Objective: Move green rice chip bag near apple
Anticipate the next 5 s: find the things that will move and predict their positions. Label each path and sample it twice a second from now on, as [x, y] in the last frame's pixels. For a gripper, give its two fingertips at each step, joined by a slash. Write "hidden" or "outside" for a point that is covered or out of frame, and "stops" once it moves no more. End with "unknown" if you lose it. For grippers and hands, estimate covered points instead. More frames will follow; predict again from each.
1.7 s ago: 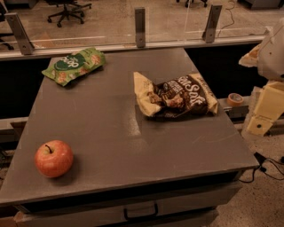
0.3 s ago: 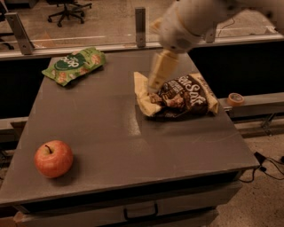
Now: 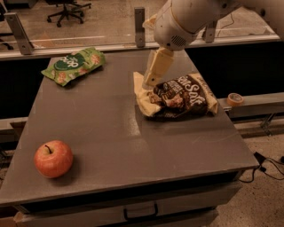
robot gripper: [146, 89]/[145, 78] [140, 86]/[138, 75] [117, 78]/[117, 67] [92, 72]/[94, 59] [80, 72]/[83, 58] [76, 69]/[81, 57] [72, 65]/[79, 56] [70, 63]/[78, 56] [72, 65]/[79, 57] [74, 66]/[79, 59] [74, 66]/[76, 63]

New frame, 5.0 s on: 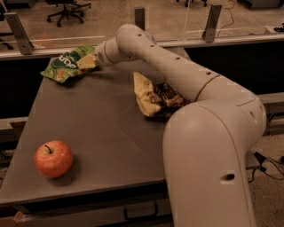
green rice chip bag: [70, 64] [65, 65] [56, 70] [55, 75] [56, 82] [59, 92] [61, 106] [66, 112] [68, 114] [69, 116] [70, 116]
robot gripper: [74, 66]/[76, 63] [73, 63]/[75, 60] [65, 59]/[67, 55] [65, 65]/[67, 61] [68, 72]/[70, 69] [72, 82]/[74, 78] [76, 97]/[77, 93] [82, 104]/[83, 100] [82, 108]/[87, 102] [75, 114]/[88, 100] [66, 116]/[87, 96]

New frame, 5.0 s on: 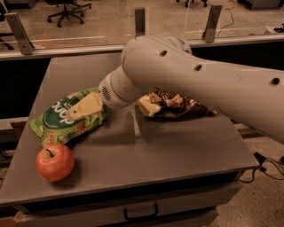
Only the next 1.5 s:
robot gripper: [66, 116]/[87, 96] [82, 93]/[100, 76] [98, 65]/[114, 51] [114, 34]/[129, 23]

